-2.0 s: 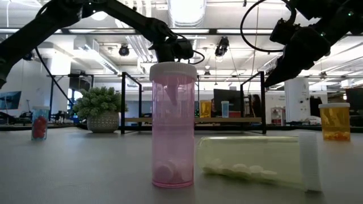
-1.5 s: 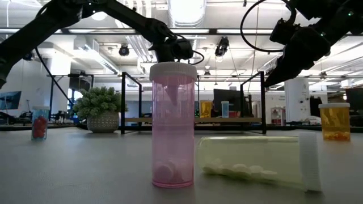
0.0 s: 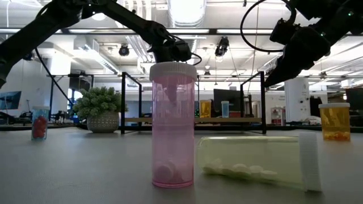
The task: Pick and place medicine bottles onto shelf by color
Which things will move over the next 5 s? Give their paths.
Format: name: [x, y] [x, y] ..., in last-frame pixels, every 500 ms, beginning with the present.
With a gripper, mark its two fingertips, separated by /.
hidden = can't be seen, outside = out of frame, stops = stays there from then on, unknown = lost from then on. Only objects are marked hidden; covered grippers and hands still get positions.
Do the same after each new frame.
robot's left gripper: [176, 105]/[175, 107] [176, 106]/[175, 107] [176, 106]/[175, 107] [177, 105]/[177, 107] [178, 104]/[178, 106] [180, 80]/[182, 81] [168, 63]/[171, 61] [133, 73]/[139, 67] [114, 70]/[124, 59] [85, 66]/[94, 52] outside

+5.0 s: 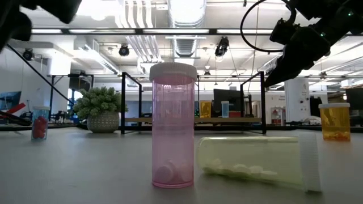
small blue bottle with red pills: [40, 124] [40, 124] [40, 124] [40, 124] [40, 124] [40, 124] [43, 120] [51, 110] [96, 68] [130, 44] hidden
robot's left gripper: outside [33, 67]/[34, 67] [20, 94]/[26, 91] [26, 106]/[30, 103] [24, 109]/[28, 105] [38, 112]/[41, 111] [40, 124]/[42, 125] [53, 109]/[55, 107] [99, 69]/[100, 65] [149, 35]/[151, 30] [157, 82]/[158, 80]
robot's right gripper: [267, 83]/[264, 87] [255, 69]/[255, 76] [233, 13]/[234, 31] [233, 10]/[233, 30] [233, 10]/[233, 29] [233, 10]/[233, 29] [233, 10]/[233, 29] [233, 10]/[233, 30] [230, 4]/[231, 24] [209, 8]/[213, 25] [194, 26]/[197, 42]

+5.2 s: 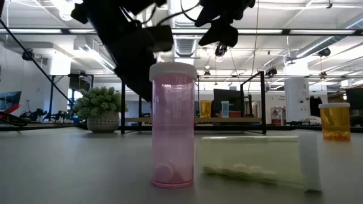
robot's left gripper: [160, 107]/[161, 106] [163, 123]/[164, 123] [160, 125]/[161, 126] [160, 125]/[162, 126] [164, 123]/[166, 123] [160, 108]/[165, 102] [118, 70]/[122, 57] [77, 80]/[80, 68] [61, 87]/[58, 75] [61, 83]/[58, 70] [62, 83]/[58, 70]
robot's right gripper: [197, 27]/[200, 43] outside/[215, 16] outside/[219, 13] outside/[220, 14] outside/[220, 14] outside/[221, 16] [201, 19]/[204, 35] [157, 50]/[164, 64] [140, 67]/[152, 81] [146, 85]/[152, 89] [158, 100]/[163, 101]

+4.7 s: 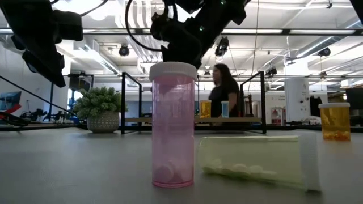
robot's left gripper: [61, 83]/[58, 69] [62, 83]/[58, 70] [64, 83]/[61, 70] [64, 83]/[61, 70] [66, 83]/[63, 70] [66, 83]/[63, 71] [66, 83]/[63, 71] [67, 83]/[65, 71] [79, 78]/[80, 67] stops
robot's right gripper: [153, 91]/[158, 93] [155, 101]/[161, 103] [153, 104]/[159, 107] [157, 110]/[165, 112] [159, 113]/[167, 116] [160, 113]/[164, 115] [157, 100]/[161, 102] [189, 85]/[193, 86] [213, 97]/[218, 96] stops

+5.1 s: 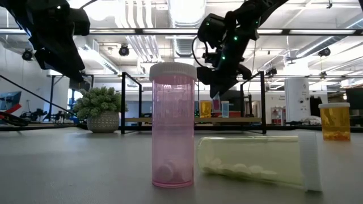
small blue bottle with red pills: [216, 101] [214, 107] [212, 108] [209, 108] stops
robot's left gripper: [81, 78]/[82, 67] [84, 81]/[85, 70] [85, 80]/[86, 69] [85, 80]/[86, 69] [84, 80]/[85, 69] [85, 79]/[87, 67] [89, 76]/[91, 62] stops
robot's right gripper: [213, 97]/[217, 96] [211, 102]/[215, 101] [209, 104]/[214, 104] [206, 103]/[213, 102] [208, 91]/[217, 93] [203, 78]/[211, 83] [202, 88]/[209, 91] [202, 95]/[208, 98] [203, 106]/[209, 108] stops

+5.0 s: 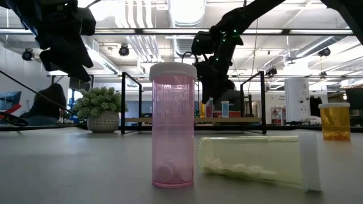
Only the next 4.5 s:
small blue bottle with red pills: [209, 108] [209, 107] [214, 104] [224, 99] [228, 104] [228, 107] stops
robot's left gripper: [88, 77]/[90, 64] [88, 78]/[90, 65] [88, 78]/[89, 65] [88, 78]/[91, 65] [92, 77]/[96, 65] stops
robot's right gripper: [205, 103]/[211, 105] [206, 104]/[209, 105] [212, 98]/[215, 99] [225, 97]/[225, 97] [228, 102]/[228, 103] [227, 104]/[227, 104] [228, 105]/[228, 105] [226, 106]/[226, 106] [229, 107]/[228, 106] [230, 107]/[230, 107]

